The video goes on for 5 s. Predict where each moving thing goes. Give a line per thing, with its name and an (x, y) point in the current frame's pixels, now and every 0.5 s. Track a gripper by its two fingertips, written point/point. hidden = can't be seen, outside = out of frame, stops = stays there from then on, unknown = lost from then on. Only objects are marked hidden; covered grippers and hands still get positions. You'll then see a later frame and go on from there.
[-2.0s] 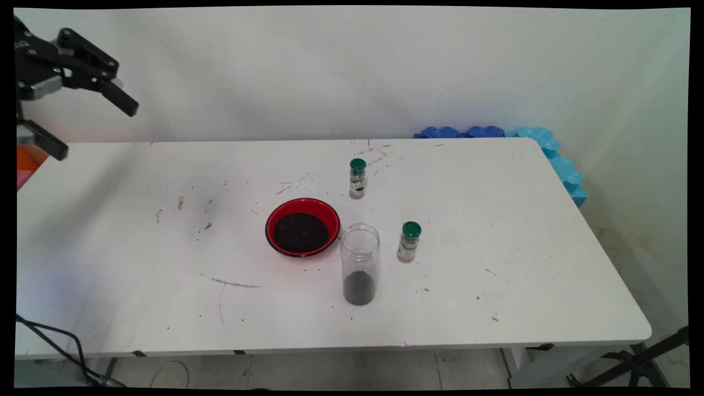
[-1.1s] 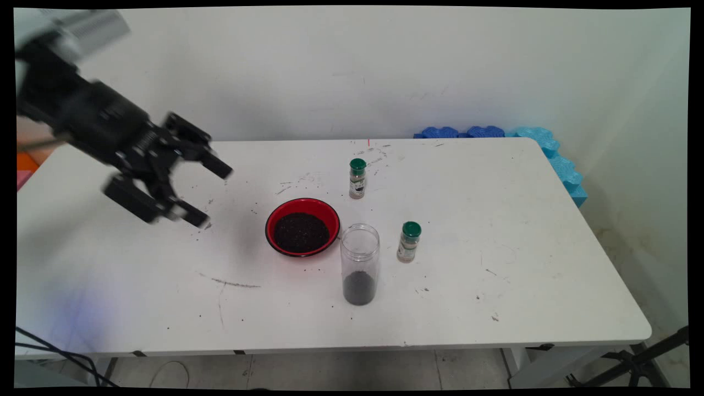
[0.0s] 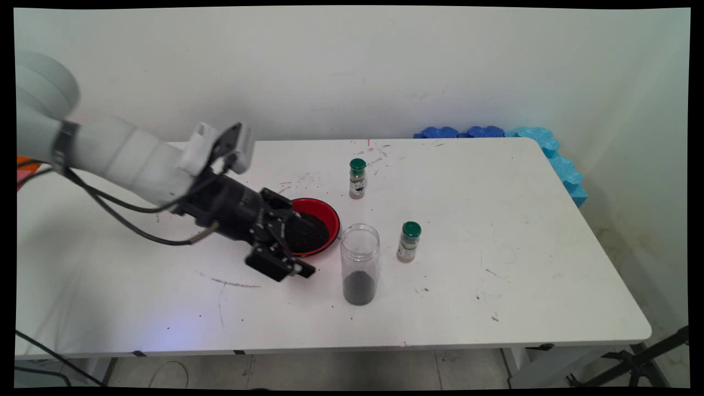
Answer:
clear plastic jar: (360, 264) (360, 264) (360, 263) (360, 262) (359, 260) (353, 254) (340, 240) (321, 222) (311, 212) (304, 212) (303, 209)
black two-finger gripper: (315, 224)/(312, 272) (334, 239)/(339, 281) (345, 242)/(351, 282) (355, 245)/(361, 282) (362, 246)/(367, 280) (358, 243)/(362, 273) (347, 232)/(349, 260) (327, 215)/(330, 240) (320, 207)/(320, 231) (313, 207)/(315, 224) (307, 208)/(314, 214)

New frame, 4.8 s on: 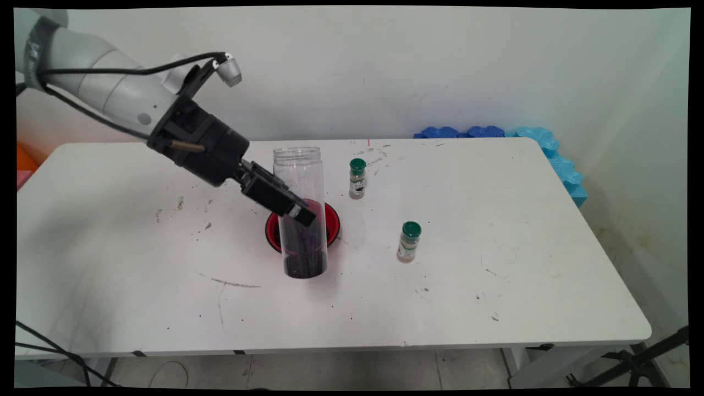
clear plastic jar: (300, 211) (307, 206) (314, 200) (318, 204) (322, 206) (329, 201) (334, 191) (338, 181) (341, 172) (344, 164) (347, 152)
black two-finger gripper: (308, 208)/(311, 220) (305, 207)/(319, 205) (303, 207)/(327, 190) (301, 212)/(330, 185) (299, 218)/(333, 186) (305, 218)/(336, 180) (317, 201)/(337, 182) (331, 181)/(337, 187) (342, 162)/(338, 191) (344, 155)/(340, 183) (347, 144)/(345, 170)

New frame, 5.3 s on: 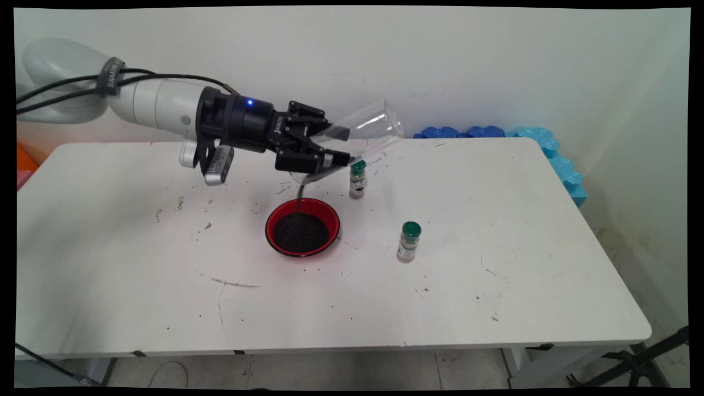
clear plastic jar: (348, 142) (348, 128) (349, 119) (350, 112) (349, 110) (345, 115) (343, 124) (341, 135) (338, 147) (335, 159) (332, 171)
black two-finger gripper: (349, 134)/(349, 160) (349, 122)/(352, 145) (351, 113)/(353, 136) (349, 106)/(353, 128) (348, 105)/(352, 126) (345, 108)/(348, 133) (342, 114)/(343, 145) (340, 121)/(336, 158) (335, 136)/(336, 161) (330, 154)/(338, 158) (325, 173)/(340, 156)

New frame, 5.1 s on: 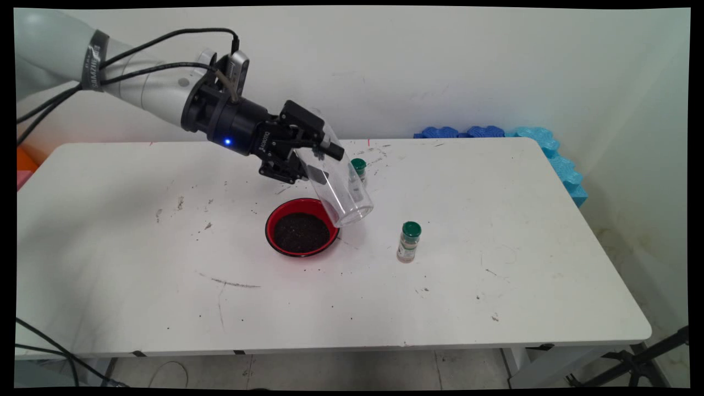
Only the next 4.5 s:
clear plastic jar: (331, 174) (330, 177) (329, 180) (331, 183) (341, 186) (346, 208) (352, 230) (356, 246) (357, 252) (357, 256)
black two-finger gripper: (323, 178)/(341, 155) (327, 178)/(340, 170) (331, 177)/(339, 185) (337, 176)/(341, 196) (347, 178)/(349, 203) (353, 199)/(355, 226) (358, 220)/(360, 248) (362, 236)/(364, 265) (363, 241)/(366, 271) (363, 244)/(366, 275)

